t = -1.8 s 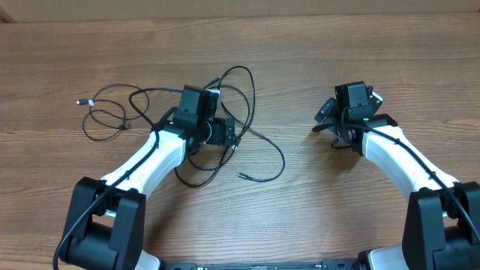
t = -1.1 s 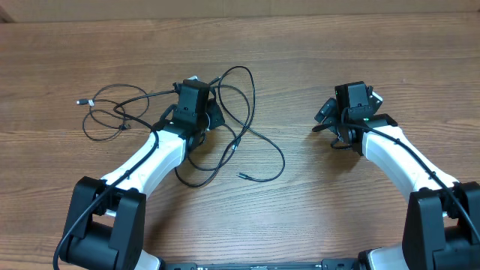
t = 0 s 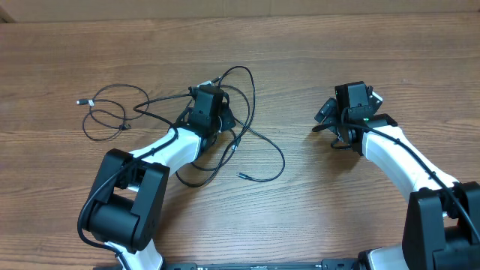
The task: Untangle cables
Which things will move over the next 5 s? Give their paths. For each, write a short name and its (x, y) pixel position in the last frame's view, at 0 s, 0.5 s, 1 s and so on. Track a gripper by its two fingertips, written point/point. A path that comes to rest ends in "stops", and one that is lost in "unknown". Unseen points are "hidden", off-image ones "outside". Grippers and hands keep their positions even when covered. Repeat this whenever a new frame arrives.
robot's left gripper: (223, 114)/(224, 113) (218, 117)/(229, 112) (215, 118)/(225, 114) (213, 118)/(228, 113) (212, 111)/(225, 108) (214, 115)/(223, 113) (217, 113)/(225, 111) (223, 114)/(233, 112) (227, 113)/(241, 109) (227, 105)/(252, 102) (230, 106)/(261, 107)

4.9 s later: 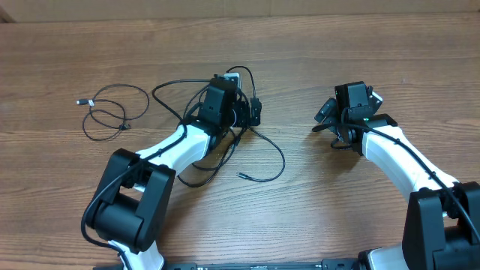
long black cable with silver plugs: (231, 133) (231, 133) (231, 133) (232, 133) (232, 133) (237, 137) (244, 138) (250, 114) (248, 83) (250, 90) (246, 108)
robot's left gripper: (230, 105)/(261, 106) (238, 108)/(267, 112) (252, 111)/(272, 115) (250, 108)/(266, 111) (258, 113)/(268, 116) (263, 115)/(263, 115) (273, 120)/(273, 120) (268, 71)/(268, 71) (254, 43)/(254, 43) (259, 56)/(260, 56) (254, 110)/(254, 110)

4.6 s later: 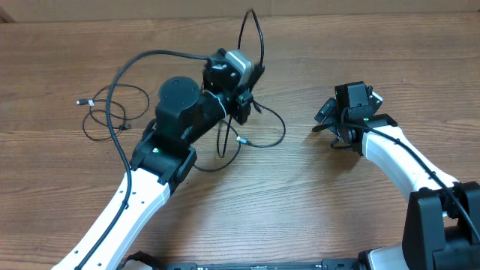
long black cable with silver plugs: (251, 92) (245, 113) (232, 116) (228, 119) (227, 118) (227, 118) (227, 118) (231, 116) (231, 115) (232, 111) (232, 107)
robot's left gripper: (262, 68)/(262, 68) (247, 110)/(247, 110) (220, 99)/(220, 99) (220, 107)/(220, 107) (220, 105)/(220, 105) (220, 105)/(220, 105) (220, 104)/(220, 105) (218, 99)/(219, 100) stops
robot's right gripper: (326, 113)/(354, 133) (320, 114)/(347, 134) (274, 108)/(296, 123) (251, 138)/(260, 144) (242, 140)/(255, 145) (227, 124)/(245, 127) (234, 122)/(237, 122) (252, 117)/(252, 117) (242, 126)/(270, 131) (243, 85)/(267, 90) (259, 69)/(259, 69)

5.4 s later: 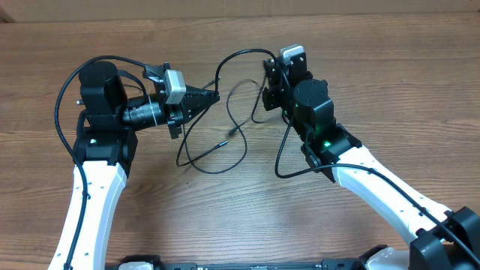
long black cable with silver plugs: (233, 103) (233, 111) (222, 128) (217, 147) (218, 151) (217, 151) (217, 151) (217, 151) (217, 151) (216, 150) (215, 147)
robot's left gripper: (218, 97)/(218, 97) (214, 90)/(214, 91) (222, 127)/(222, 127) (224, 161)/(224, 161) (205, 157)/(238, 158) (148, 179)/(180, 165) (161, 180)/(161, 180) (170, 132)/(172, 131) (147, 165)/(182, 153) (146, 183)/(165, 173) (150, 158)/(160, 152)
robot's right gripper: (270, 63)/(270, 63) (263, 121)/(266, 121) (268, 138)/(300, 142) (312, 129)/(343, 145) (312, 128)/(343, 144) (312, 127)/(343, 144) (312, 127)/(343, 143) (286, 127)/(314, 143) (273, 144)/(302, 155) stops

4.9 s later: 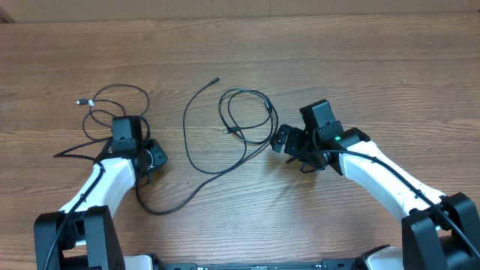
long black cable with silver plugs: (215, 148) (215, 146) (215, 146) (226, 137) (238, 129) (242, 126) stops
robot's left gripper: (150, 162)/(160, 156) (163, 155)/(179, 144) (139, 183)/(162, 168) (140, 188)/(142, 186) (173, 161)/(173, 161) (174, 125)/(176, 124) (175, 130)/(202, 122) (168, 136)/(196, 125) (167, 140)/(195, 129) (177, 142)/(207, 133) (206, 148)/(225, 142)
robot's right gripper: (273, 143)/(303, 154) (273, 142)/(302, 154) (272, 140)/(302, 151) (273, 139)/(303, 150) (274, 136)/(303, 147) (280, 119)/(308, 131) stops

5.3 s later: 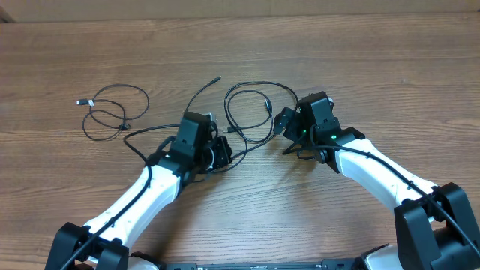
robot's left gripper: (229, 152)/(230, 151) (235, 154)/(235, 154) (234, 154)/(234, 154) (233, 154)/(234, 153) (232, 153)/(233, 153) (231, 155)/(233, 154) (233, 131)/(239, 129) (245, 151)/(260, 145) (239, 155)/(252, 144) (243, 142)/(252, 132) (239, 141)/(246, 133)
robot's right gripper: (278, 120)/(307, 133) (278, 120)/(307, 133) (278, 120)/(307, 133) (278, 120)/(307, 133) (278, 120)/(307, 133) (278, 120)/(307, 133) (278, 120)/(307, 133) (277, 117)/(306, 130) (321, 108)/(345, 129) stops

